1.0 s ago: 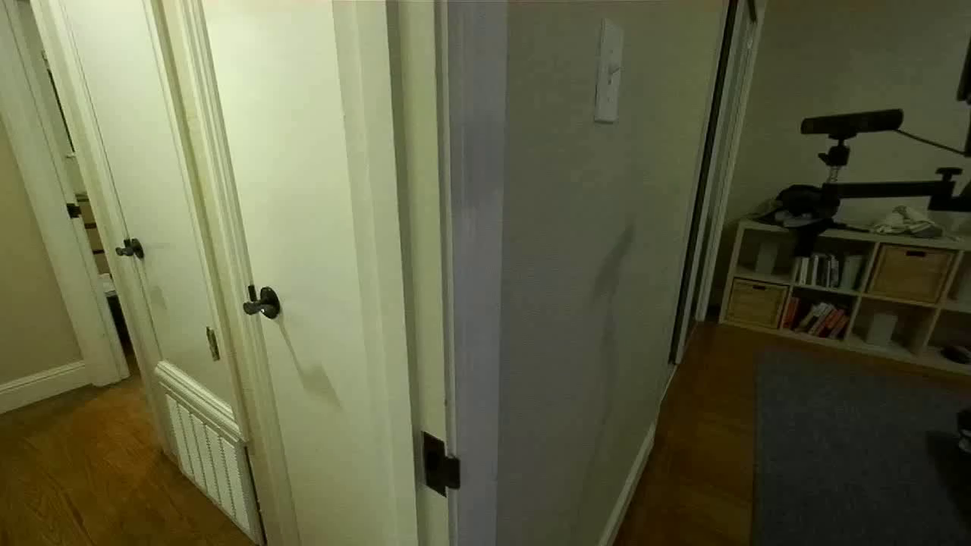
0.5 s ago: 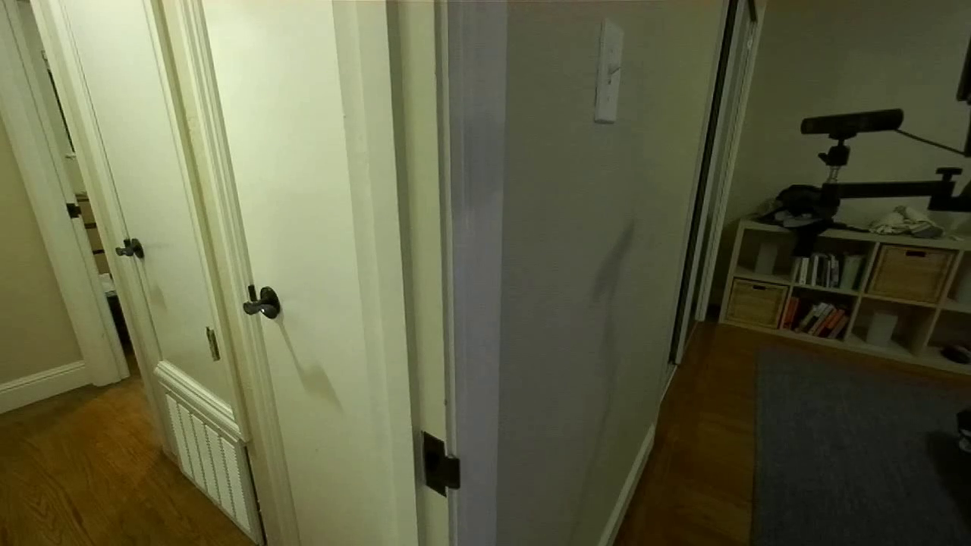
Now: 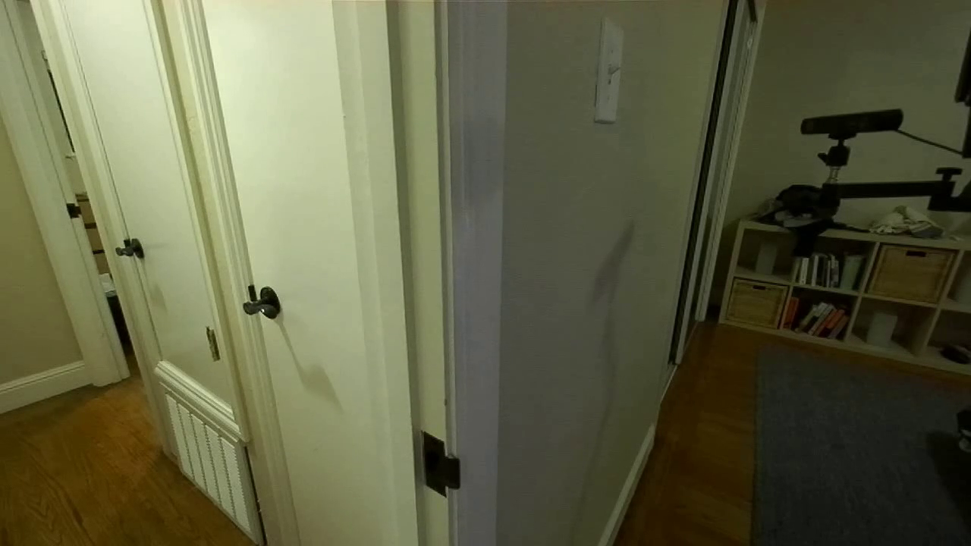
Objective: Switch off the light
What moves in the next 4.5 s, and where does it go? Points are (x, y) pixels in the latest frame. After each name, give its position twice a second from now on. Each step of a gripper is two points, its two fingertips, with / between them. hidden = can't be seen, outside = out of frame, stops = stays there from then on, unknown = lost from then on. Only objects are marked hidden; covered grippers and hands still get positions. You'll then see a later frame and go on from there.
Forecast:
gripper: outside (883, 164)/(904, 159) (778, 145)/(767, 143) (711, 118)/(693, 116) (665, 84)/(655, 82) (643, 59)/(642, 59) (636, 51)/(634, 51) (626, 60)/(624, 59) (620, 68)/(618, 68) (626, 110)/(625, 110)

